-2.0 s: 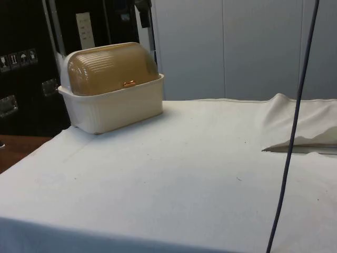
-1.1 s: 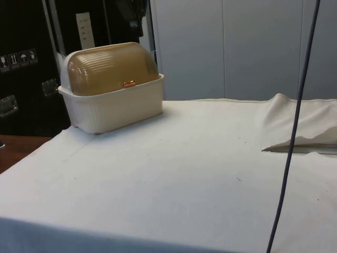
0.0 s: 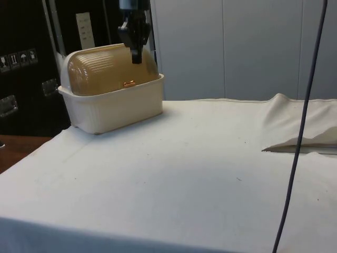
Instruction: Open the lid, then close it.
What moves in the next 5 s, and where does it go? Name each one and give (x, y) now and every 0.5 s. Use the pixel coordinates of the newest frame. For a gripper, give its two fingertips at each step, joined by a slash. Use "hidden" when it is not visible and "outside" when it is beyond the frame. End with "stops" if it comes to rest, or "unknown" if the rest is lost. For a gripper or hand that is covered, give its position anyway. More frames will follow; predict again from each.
black robot gripper: (137, 63)/(136, 62) (140, 79)/(139, 77) (140, 88)/(139, 86) (140, 93)/(138, 92) (142, 94)/(141, 93) (144, 95)/(143, 93) (145, 92)/(144, 91) (141, 91)/(140, 89) (137, 90)/(136, 89) (135, 89)/(134, 87) (134, 89)/(133, 87)

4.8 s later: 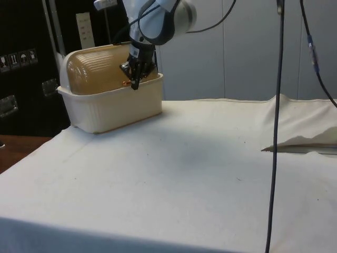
translucent amber lid with copper handle: (111, 69) (112, 69) (110, 68) (109, 66) (109, 62) stops
black robot gripper: (135, 89)/(134, 87) (134, 88)/(133, 86) (132, 85)/(131, 84) (130, 82)/(129, 80) (126, 74)/(125, 72) (122, 64)/(121, 62) (122, 61)/(120, 60) (121, 56)/(120, 55) (119, 51)/(118, 49) (115, 44)/(114, 42) (108, 38)/(107, 37)

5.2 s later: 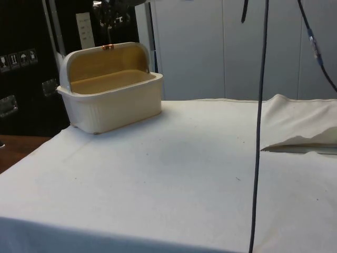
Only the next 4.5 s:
translucent amber lid with copper handle: (107, 62) (107, 62) (107, 62) (107, 62) (108, 60) (109, 63) (110, 66) (111, 69) stops
black robot gripper: (105, 37)/(104, 35) (104, 37)/(103, 35) (104, 45)/(103, 44) (105, 48)/(104, 46) (108, 50)/(106, 49) (113, 55)/(112, 54) (119, 61)/(117, 60) (125, 65)/(123, 64) (130, 63)/(128, 62) (136, 63)/(134, 62)

